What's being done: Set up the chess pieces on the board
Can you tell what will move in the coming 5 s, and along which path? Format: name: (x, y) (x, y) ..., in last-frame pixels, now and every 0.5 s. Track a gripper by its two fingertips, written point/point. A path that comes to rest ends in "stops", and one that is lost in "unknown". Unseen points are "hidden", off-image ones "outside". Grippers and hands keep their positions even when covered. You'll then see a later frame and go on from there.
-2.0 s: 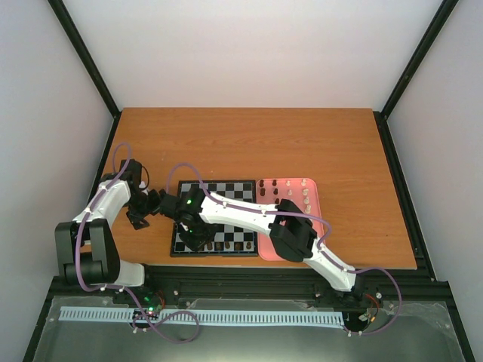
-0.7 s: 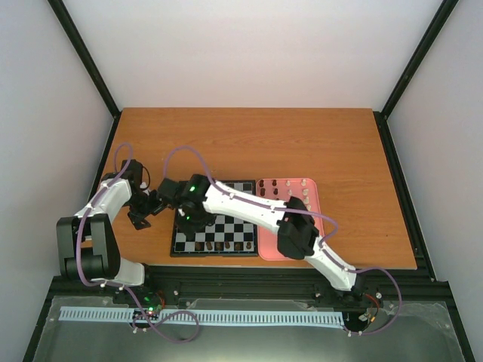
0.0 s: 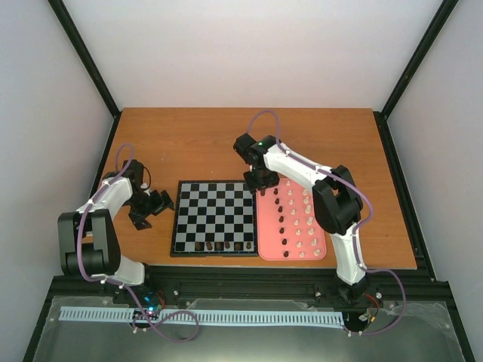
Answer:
dark chess knight: (263, 192) (263, 192) (263, 192) hidden hidden hidden hidden hidden hidden hidden (188, 246)
robot's right gripper: (255, 191)/(267, 187) (258, 191)/(267, 188) (261, 193)/(265, 192) (259, 191)/(262, 190) (188, 228)/(191, 225) (184, 247)/(187, 244) (189, 250)/(192, 248) (188, 248)/(190, 245) (188, 247)/(191, 244) (184, 248)/(192, 240) (190, 217)/(200, 209)

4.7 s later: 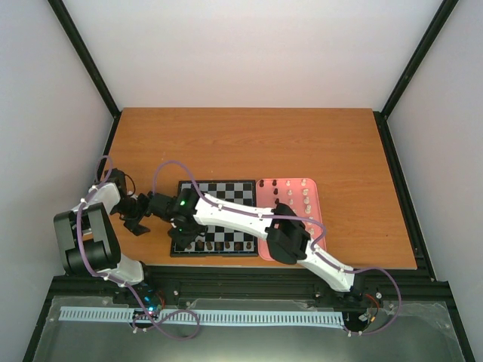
robot's right gripper: (184, 242)/(192, 234) (217, 195)/(232, 187) (253, 177)/(267, 172) (258, 181)/(266, 178) (260, 183)/(263, 182) (260, 184)/(263, 183) (236, 180)/(239, 179) (182, 228)/(184, 226) (177, 245)/(179, 243) stops

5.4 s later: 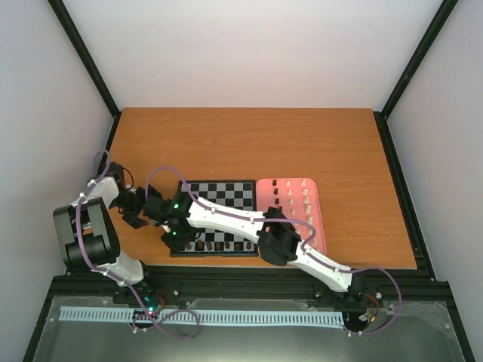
robot's right gripper: (177, 249)/(182, 244) (176, 249)/(182, 242) (175, 222)/(190, 208) (243, 170)/(268, 161) (271, 181)/(283, 178) (269, 184)/(277, 182) (271, 185)/(276, 184) (273, 184)/(275, 183) (230, 187)/(232, 186) (182, 233)/(183, 231) (183, 241)/(184, 239)

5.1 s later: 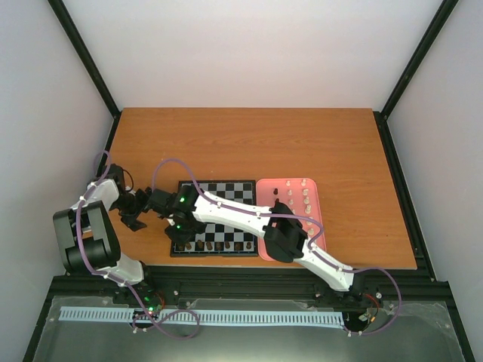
robot's left gripper: (146, 225)/(162, 203) (146, 224)/(162, 202) (146, 224)/(162, 202) (147, 224)/(162, 202) (147, 225)/(163, 203) (147, 225)/(163, 203) (146, 223)/(162, 201) (139, 220)/(157, 199) stops
robot's right gripper: (182, 241)/(184, 239) (181, 240)/(182, 239) (182, 240)/(183, 239) (181, 240)/(183, 238) (181, 238)/(184, 236) (180, 236)/(187, 230) (188, 204)/(201, 192) (205, 213)/(206, 212) (190, 231)/(190, 231) (186, 233)/(187, 233) (185, 231)/(185, 231)

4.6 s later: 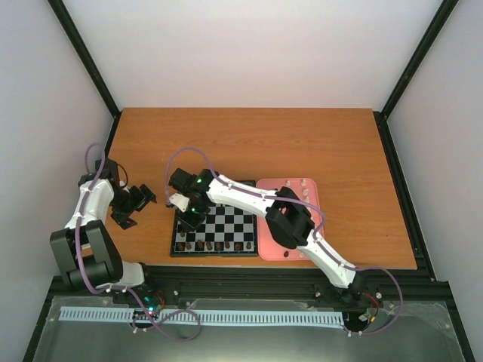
robot's right gripper: (186, 232)/(186, 232) (185, 231)/(185, 231) (183, 233)/(184, 232) (182, 238)/(182, 238) (185, 229)/(185, 229) (207, 178)/(219, 169) (269, 178)/(287, 171) (271, 190)/(281, 187) (271, 193)/(277, 190) (274, 194)/(276, 193) (246, 192)/(248, 191)

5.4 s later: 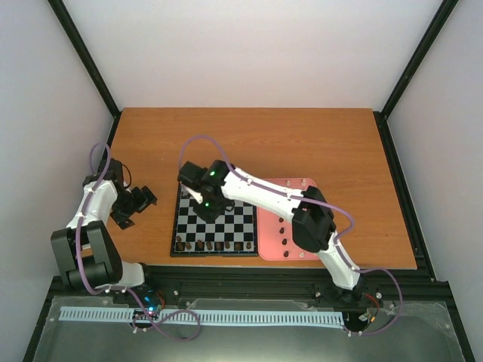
robot's right gripper: (210, 217)/(211, 216) (196, 230)/(197, 229) (190, 235)/(191, 234) (190, 238)/(192, 237) (189, 240)/(193, 235) (188, 237)/(195, 229) (201, 204)/(209, 196) (249, 208)/(255, 204) (272, 198)/(279, 195) (273, 202)/(280, 199) (277, 202)/(278, 202)

